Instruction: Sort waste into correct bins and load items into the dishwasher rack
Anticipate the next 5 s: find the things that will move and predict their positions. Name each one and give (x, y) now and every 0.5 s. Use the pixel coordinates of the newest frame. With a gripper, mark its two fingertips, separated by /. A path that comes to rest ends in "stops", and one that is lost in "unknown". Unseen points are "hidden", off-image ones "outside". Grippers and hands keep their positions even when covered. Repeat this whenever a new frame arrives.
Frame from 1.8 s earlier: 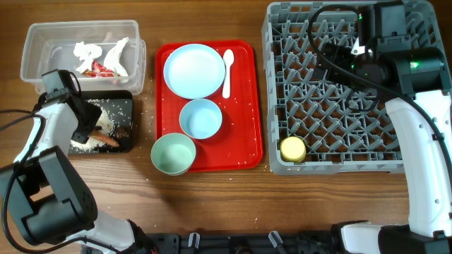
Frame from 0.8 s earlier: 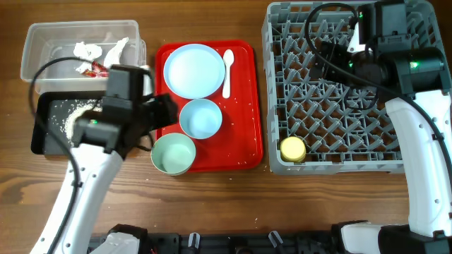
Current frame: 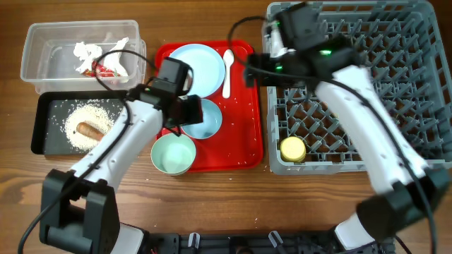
light blue bowl: (201, 119) (201, 119) (201, 118) (227, 82) (254, 47) hidden (303, 20) (297, 33) (290, 47) hidden hidden
robot's left gripper: (184, 117)/(200, 114) (141, 116)/(159, 106) (133, 119)/(162, 103) (133, 119)/(162, 103) (133, 120)/(162, 103) (133, 120)/(162, 103) (133, 120)/(162, 103) (133, 120)/(162, 103) (133, 120)/(162, 103) (133, 117)/(161, 101) (108, 109)/(138, 91)
robot's right gripper: (241, 77)/(274, 77) (215, 114)/(230, 112) (220, 118)/(222, 118) (229, 115)/(229, 115) (327, 13)/(327, 13) (317, 4)/(317, 4) (314, 16)/(314, 15) (286, 38)/(304, 24) (269, 38)/(300, 21) (204, 80)/(232, 75) (184, 128)/(204, 124)

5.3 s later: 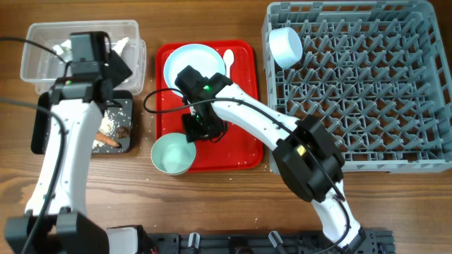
mint green bowl: (173, 154) (174, 144) (179, 140) (191, 124) hidden (319, 60) (316, 68) (319, 67) (317, 67) hidden hidden
robot's left gripper: (83, 89)/(115, 67) (67, 89)/(98, 65) stops
robot's right gripper: (189, 141)/(201, 139) (191, 141)/(199, 140) (196, 142)/(197, 142) (214, 117)/(215, 117) (333, 46)/(333, 47) (332, 59)/(332, 59) (326, 64)/(326, 64) (328, 64)/(329, 64) (328, 64)/(328, 63) (314, 74)/(322, 69) (294, 87)/(309, 72)

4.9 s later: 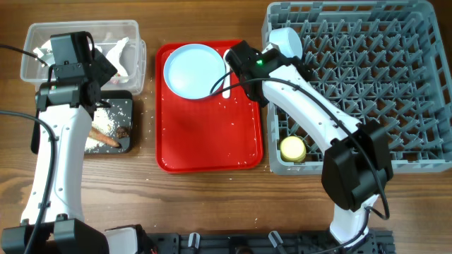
light blue plate: (194, 71) (194, 71) (194, 71) (194, 71) (193, 73) (189, 82) (220, 50) (296, 41) (339, 48) hidden (331, 54)
robot's right gripper: (295, 86)/(311, 71) (279, 96)/(305, 74) (208, 72)/(239, 56) (208, 68)/(228, 70) (215, 82)/(222, 84) (216, 86)/(216, 86) (250, 35)/(251, 35) (364, 26)/(364, 26) (346, 44)/(361, 40) (281, 54)/(319, 43) (207, 47)/(241, 41)

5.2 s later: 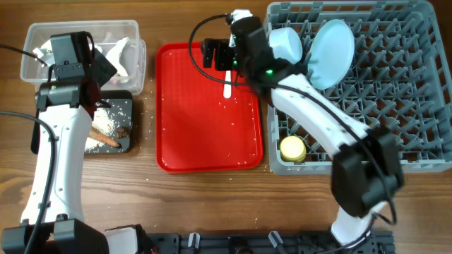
white plastic spoon: (227, 73) (227, 73) (227, 73) (224, 74) (223, 76) (265, 82) (334, 100) (338, 116) (331, 116) stops
robot's right gripper: (202, 46)/(234, 46) (220, 61)/(238, 64) (225, 65)/(234, 68) (223, 67)/(223, 67) (216, 79)/(217, 79) (263, 62)/(263, 62) (355, 91)/(356, 92) (349, 109)/(354, 121) (347, 99)/(372, 131) (328, 113)/(363, 131) (310, 114)/(349, 104)

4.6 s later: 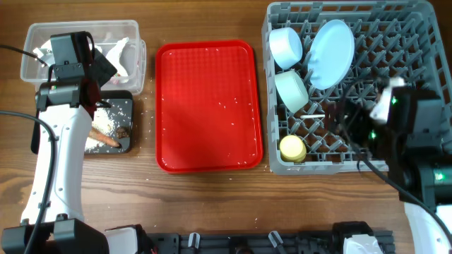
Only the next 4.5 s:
robot's left gripper: (67, 90)/(98, 65) (66, 90)/(97, 65) (66, 90)/(97, 65) (66, 90)/(97, 65) (60, 91)/(92, 63) (102, 129)/(131, 115) (110, 140)/(140, 131) stops
robot's right gripper: (326, 102)/(363, 116) (307, 127)/(345, 116) (306, 136)/(343, 125) stops

